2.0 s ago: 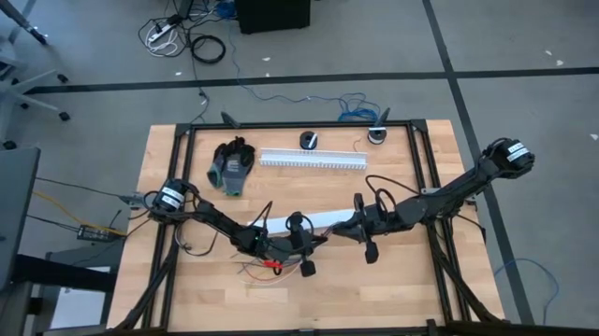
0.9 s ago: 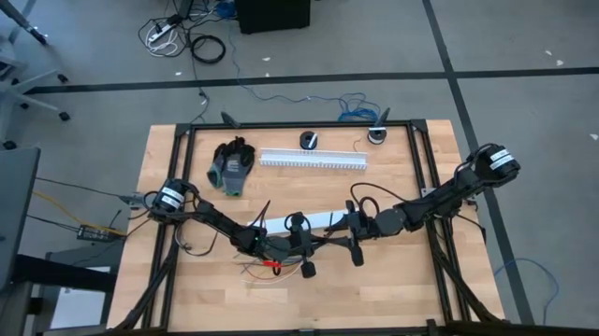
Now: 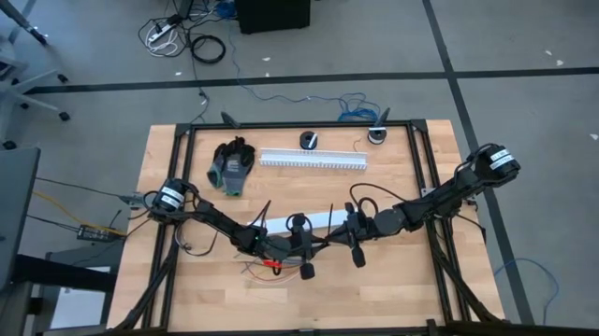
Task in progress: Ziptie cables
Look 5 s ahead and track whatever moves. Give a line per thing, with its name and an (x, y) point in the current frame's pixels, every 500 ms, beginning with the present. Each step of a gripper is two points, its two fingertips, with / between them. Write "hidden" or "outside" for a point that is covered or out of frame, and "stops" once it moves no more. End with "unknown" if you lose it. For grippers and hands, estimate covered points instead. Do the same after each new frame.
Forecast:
multicolored wire bundle: (290, 258) (290, 258) (290, 258) (290, 258) (291, 259) (291, 259) (291, 259) (291, 260) (293, 260) (298, 258) (305, 254)
black zip tie: (329, 223) (329, 222) (329, 223) (327, 224) (325, 225) (325, 225) (325, 225) (326, 227) (328, 228) (338, 224) (356, 215)
robot's left gripper: (330, 241)/(330, 244) (330, 241)/(330, 243) (329, 241)/(329, 242) (328, 242)/(328, 242) (327, 242)/(327, 242) (326, 242)/(326, 243) (326, 242)/(326, 243) (328, 239)/(329, 243) (322, 237)/(323, 243) (297, 233)/(299, 238) (257, 209)/(261, 214)
robot's right gripper: (325, 238)/(325, 238) (325, 238)/(325, 238) (324, 238)/(324, 238) (322, 238)/(322, 238) (321, 238)/(321, 238) (321, 238)/(321, 238) (321, 238)/(321, 238) (322, 239)/(322, 239) (329, 240)/(329, 240) (337, 238)/(337, 238) (354, 227)/(354, 226)

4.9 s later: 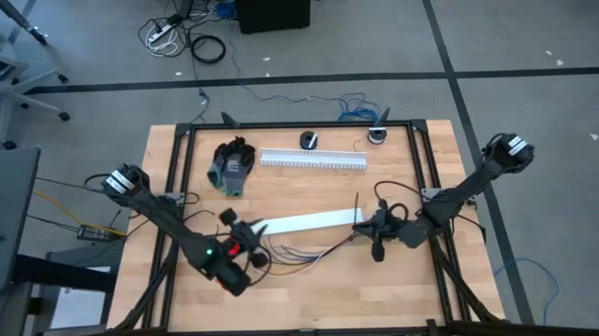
multicolored wire bundle: (304, 254) (307, 254) (306, 253) (304, 253) (303, 253) (303, 253) (303, 253) (303, 255) (304, 252) (313, 240) (323, 226)
black zip tie: (355, 215) (360, 215) (357, 209) (353, 207) (352, 207) (352, 207) (352, 207) (352, 211) (349, 208) (354, 186) (363, 163)
white slotted cable duct: (314, 159) (314, 159) (314, 159) (314, 159) (314, 159) (314, 159) (314, 160) (319, 177) (322, 198) (323, 204) (325, 203)
robot's left gripper: (263, 217)/(267, 222) (242, 181)/(246, 185) (256, 167)/(258, 171) (263, 158)/(264, 163) (277, 154)/(277, 158) (276, 159)/(276, 163) (277, 167)/(277, 168) (280, 185)/(280, 185) (282, 204)/(282, 204) (285, 207)/(285, 209) (289, 199)/(288, 203)
robot's right gripper: (352, 227)/(352, 227) (355, 226)/(355, 226) (351, 221)/(351, 221) (347, 219)/(347, 219) (347, 220)/(347, 220) (347, 221)/(347, 221) (347, 220)/(347, 220) (346, 226)/(346, 226) (344, 218)/(344, 218) (349, 190)/(349, 190) (356, 178)/(356, 178)

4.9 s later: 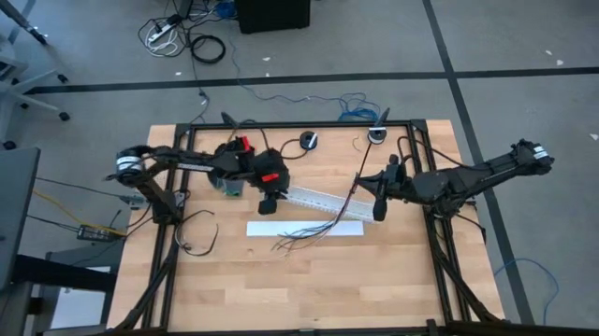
robot's left gripper: (288, 195)/(287, 199) (302, 197)/(301, 202) (321, 196)/(319, 202) (329, 196)/(327, 201) (331, 197)/(330, 202) (336, 208)/(333, 212) (338, 203)/(337, 208) (341, 201)/(340, 207) (337, 211)/(335, 216) (335, 208)/(333, 214) (337, 205)/(335, 212)

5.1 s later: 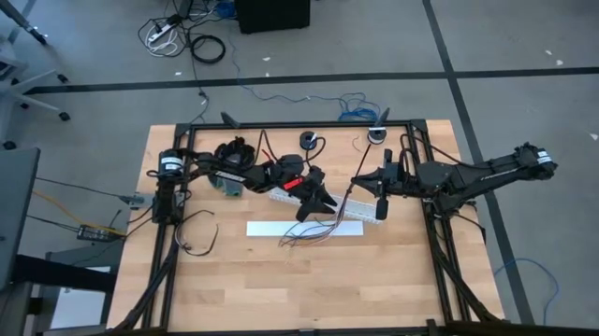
multicolored wire bundle: (329, 223) (329, 223) (329, 223) (329, 223) (329, 222) (328, 220) (326, 217) (325, 215) (320, 206) (310, 197) (301, 191)
black zip tie: (360, 166) (360, 166) (360, 167) (358, 166) (354, 165) (353, 164) (350, 168) (345, 186) (360, 203) (365, 194) (353, 177)
robot's left gripper: (337, 206)/(335, 212) (339, 203)/(338, 210) (342, 204)/(341, 210) (343, 204)/(342, 210) (344, 204)/(343, 211) (344, 206)/(344, 210) (345, 204)/(345, 204) (345, 203)/(345, 203) (336, 196)/(336, 196) (325, 188)/(325, 188) (313, 189)/(313, 189)
robot's right gripper: (352, 179)/(352, 179) (352, 179)/(352, 179) (352, 179)/(352, 179) (352, 178)/(352, 178) (345, 174)/(345, 174) (345, 172)/(345, 172) (344, 174)/(344, 174) (346, 192)/(346, 186) (355, 213)/(354, 205) (354, 204)/(354, 196) (369, 173)/(373, 167)

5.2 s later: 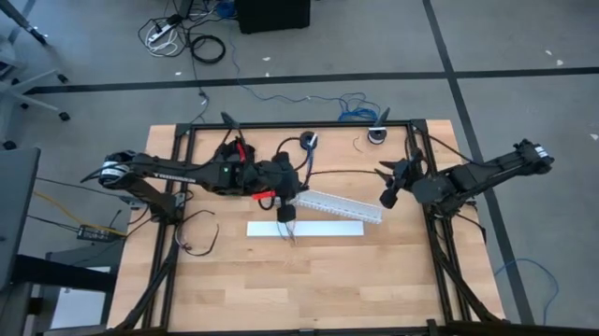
multicolored wire bundle: (298, 189) (276, 181) (247, 167) (265, 171) (281, 181) (285, 184) (287, 184) (288, 184) (288, 184) stops
black zip tie: (348, 171) (293, 175) (262, 154) (285, 164) (303, 175) (308, 174) (309, 174) (310, 174) (311, 174) (309, 171) (310, 168)
robot's left gripper: (307, 186)/(307, 186) (281, 174)/(281, 174) (252, 160)/(252, 160) (268, 160)/(268, 160) (282, 168)/(282, 168) (287, 171)/(287, 171) (288, 171)/(288, 171) (289, 173)/(289, 173) (290, 175)/(290, 175) (292, 175)/(291, 177) (286, 167)/(286, 178)
robot's right gripper: (375, 168)/(379, 162) (377, 170)/(381, 164) (373, 171)/(377, 165) (352, 170)/(356, 165) (333, 195)/(333, 188) (331, 182)/(333, 175) (326, 179)/(328, 172) (326, 180)/(327, 171) (323, 173)/(325, 166) (325, 173)/(325, 172) (339, 176)/(339, 175)

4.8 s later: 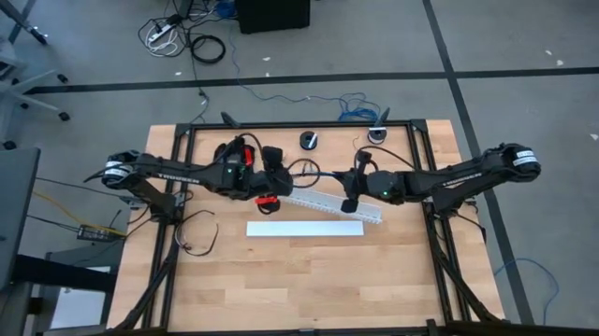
multicolored wire bundle: (287, 179) (297, 182) (303, 183) (306, 184) (307, 183) (305, 181) (301, 177) (298, 173) (294, 172) stops
black zip tie: (307, 167) (314, 170) (328, 175) (346, 183) (346, 183) (344, 182) (340, 182) stops
robot's left gripper: (287, 168)/(287, 176) (311, 180)/(311, 191) (316, 186)/(317, 195) (319, 178)/(320, 187) (322, 180)/(323, 189) (324, 182)/(325, 189) (315, 181)/(315, 181) (303, 170)/(303, 170) (294, 168)/(294, 168) stops
robot's right gripper: (332, 173)/(332, 173) (342, 176)/(342, 175) (347, 171)/(348, 171) stops

